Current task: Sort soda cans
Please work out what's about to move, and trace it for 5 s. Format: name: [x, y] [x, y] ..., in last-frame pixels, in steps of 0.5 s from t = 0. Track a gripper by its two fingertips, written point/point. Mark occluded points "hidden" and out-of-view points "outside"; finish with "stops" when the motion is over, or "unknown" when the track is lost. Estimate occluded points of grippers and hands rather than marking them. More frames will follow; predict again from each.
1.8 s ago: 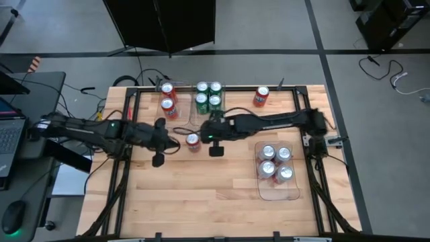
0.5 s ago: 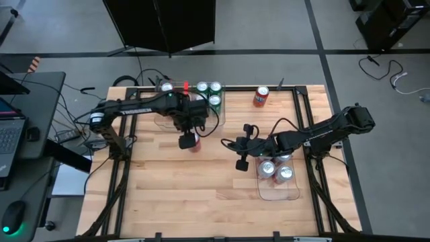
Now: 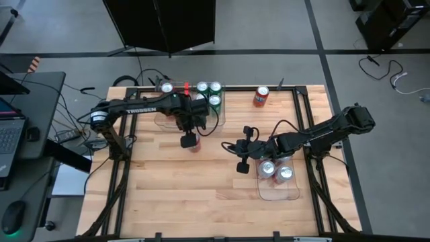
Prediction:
robot's left gripper: [191, 128]/[192, 140] [191, 134]/[192, 145] [194, 131]/[195, 142] [191, 134]/[192, 145] [191, 135]/[193, 146] [190, 139]/[191, 146] [189, 144]/[188, 145] [189, 139]/[189, 147] stops
robot's right gripper: [228, 148]/[228, 148] [228, 148]/[228, 148] [228, 148]/[228, 148] [229, 148]/[229, 148] [228, 148]/[228, 148] [212, 154]/[212, 154] [199, 157]/[199, 157] [198, 151]/[198, 151] stops

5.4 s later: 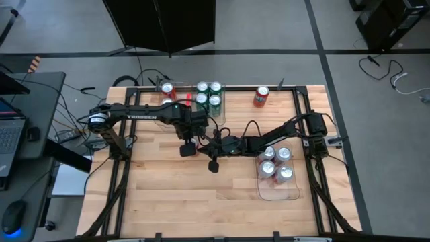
red soda can: [192, 147] [192, 146] [193, 145] hidden hidden [180, 91] stops
robot's left gripper: [191, 138]/[192, 150] [193, 140]/[194, 152] [193, 136]/[194, 146] [189, 118]/[192, 128] [178, 82]/[185, 89] [181, 81]/[187, 88] [183, 82]/[189, 89] [179, 77]/[187, 88] [178, 75]/[186, 87] [189, 72]/[195, 81] [201, 78]/[204, 84]
robot's right gripper: [198, 149]/[198, 149] [198, 149]/[198, 149] [198, 150]/[198, 150] [202, 154]/[202, 154] [202, 155]/[202, 155] [202, 154]/[202, 154] [202, 155]/[202, 154] [202, 155]/[202, 154] [201, 153]/[202, 153] [201, 153]/[201, 151] [208, 147]/[208, 147]

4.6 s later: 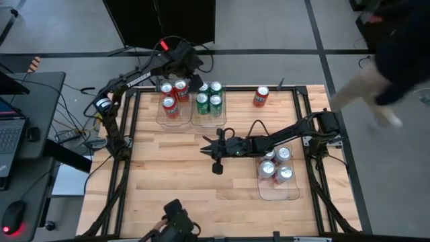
red soda can: [261, 96] [261, 96] [261, 96] [261, 96] [261, 96] [259, 95] [259, 95] [257, 94] [252, 94] [234, 95] [217, 97]
robot's left gripper: [193, 71]/[199, 79] [201, 82]/[203, 88] [191, 109]/[192, 116] [188, 119]/[188, 126] [188, 119]/[188, 126] [188, 119]/[188, 126] [188, 119]/[188, 126] [188, 119]/[188, 126] [188, 120]/[188, 127] [185, 114]/[186, 120] [177, 105]/[178, 112]
robot's right gripper: [201, 151]/[201, 150] [211, 146]/[211, 146] [243, 120]/[243, 120] [256, 102]/[263, 98] [258, 97]/[269, 91] [254, 94]/[264, 89] [254, 93]/[264, 88] [252, 92]/[264, 87] [248, 94]/[258, 89] [234, 93]/[244, 87] [204, 97]/[214, 89]

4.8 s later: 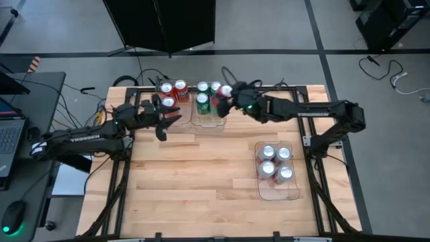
red soda can: [222, 96] [209, 99] [195, 101] [184, 103] stops
robot's left gripper: [180, 109]/[182, 116] [170, 100]/[172, 107] [163, 98]/[165, 106] [164, 99]/[167, 107] [165, 100]/[167, 107] [166, 100]/[168, 108] [167, 102]/[170, 110] stops
robot's right gripper: [218, 93]/[229, 87] [185, 96]/[195, 88] [178, 101]/[188, 93] [178, 104]/[187, 96] [177, 104]/[186, 95] [177, 106]/[183, 98] [187, 116]/[190, 105] [180, 106]/[184, 97] [180, 105]/[185, 97] [179, 106]/[187, 94] [182, 104]/[188, 91]

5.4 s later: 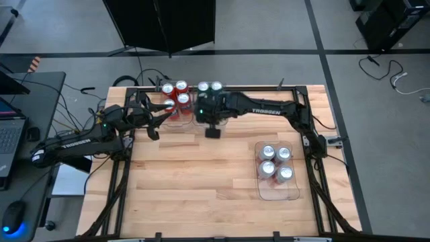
clear plastic bin with silver cans: [277, 170] [277, 170] [277, 170] [269, 162] [258, 151] [255, 149] [255, 149] [254, 145] [248, 133] [245, 129] [245, 129]
robot's right gripper: [207, 118]/[207, 117] [236, 138]/[236, 138] [257, 146]/[257, 146] [253, 140]/[253, 140] [241, 121]/[241, 121] [237, 122]/[237, 122] [258, 177]/[258, 177] [271, 180]/[271, 180] [266, 156]/[266, 156] [263, 143]/[263, 143] [268, 129]/[268, 129]

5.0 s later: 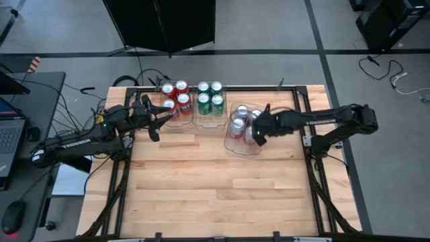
clear plastic bin with silver cans: [245, 129] [243, 127] [243, 123] [243, 119] [243, 111] [243, 107] stops
robot's right gripper: [268, 129]/[268, 129] [262, 115]/[262, 115] [245, 149]/[245, 149] [244, 153]/[244, 153] [241, 137]/[241, 137] [236, 130]/[236, 130] [229, 129]/[229, 129] [225, 134]/[225, 134] [244, 130]/[244, 130] [257, 130]/[257, 130] [260, 130]/[260, 130]

